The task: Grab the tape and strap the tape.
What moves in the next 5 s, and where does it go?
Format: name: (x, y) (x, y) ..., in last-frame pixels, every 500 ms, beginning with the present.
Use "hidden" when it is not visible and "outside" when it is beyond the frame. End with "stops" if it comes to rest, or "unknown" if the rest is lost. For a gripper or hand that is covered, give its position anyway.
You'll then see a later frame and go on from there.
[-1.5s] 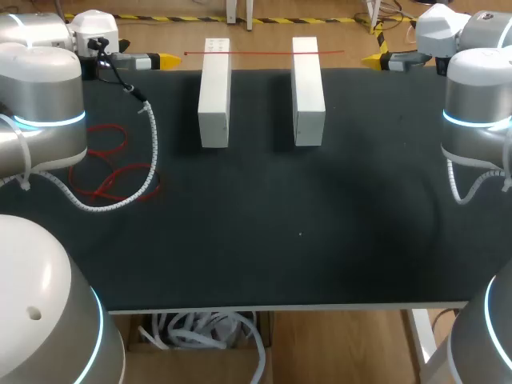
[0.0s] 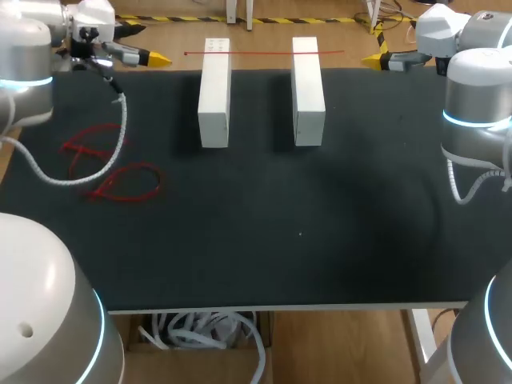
robot's left gripper: (156, 42) (169, 37) (177, 42) (182, 51) (186, 53) (186, 51) (186, 54) (185, 57) stops

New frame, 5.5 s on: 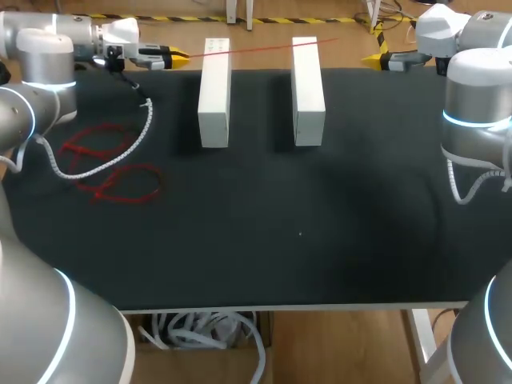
red zip tie: (261, 49) (261, 49) (261, 49) (261, 49) (261, 48) (261, 48) (264, 49) (272, 48) (284, 37) (298, 19) (314, 14)
robot's left gripper: (183, 56) (184, 54) (184, 54) (184, 55) (184, 56) (184, 56) (185, 50) (190, 26) (211, 4) outside outside

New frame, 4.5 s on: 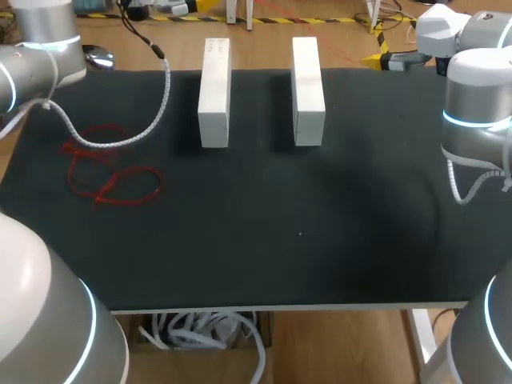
red zip tie: (298, 19) (314, 14) (331, 8) (346, 5) (351, 8) (340, 4) (345, 4) (352, 3) (365, 2) stops

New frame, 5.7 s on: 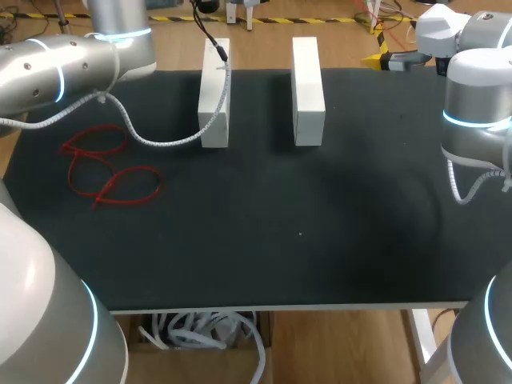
robot's right gripper: (389, 42) (389, 42) (388, 42) (389, 51) (388, 51) (390, 48) (381, 38) (393, 36) (389, 33) (390, 27) (397, 30)

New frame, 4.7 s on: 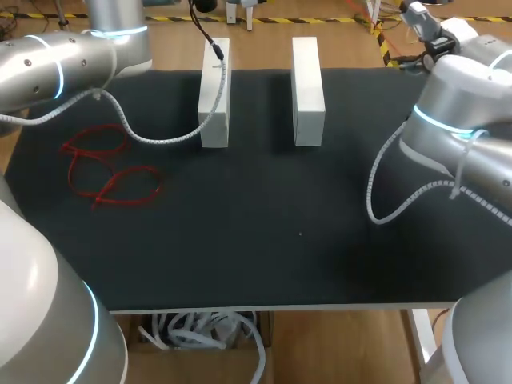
red zip tie: (357, 7) (359, 5) (361, 4) (361, 3) (361, 3) (361, 3) (361, 3) (362, 2) (363, 2) (370, 8) (387, 23)
robot's right gripper: (394, 27) (397, 31) (398, 30) (403, 31) (416, 37) (418, 38) (416, 36) (413, 33) (412, 34) (415, 36) (417, 36)

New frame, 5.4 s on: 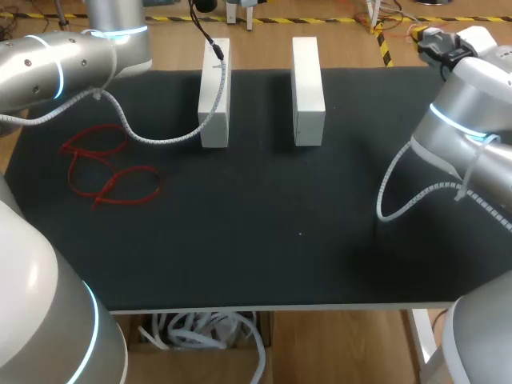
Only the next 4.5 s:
red zip tie: (400, 35) (398, 36) (397, 33) (396, 32) (396, 30) (393, 31) (388, 35) (383, 38) (381, 43) (381, 42)
robot's right gripper: (415, 35) (413, 34) (409, 28) (408, 26) (408, 24) (407, 23) (409, 19) (407, 17) (408, 17) (409, 13)

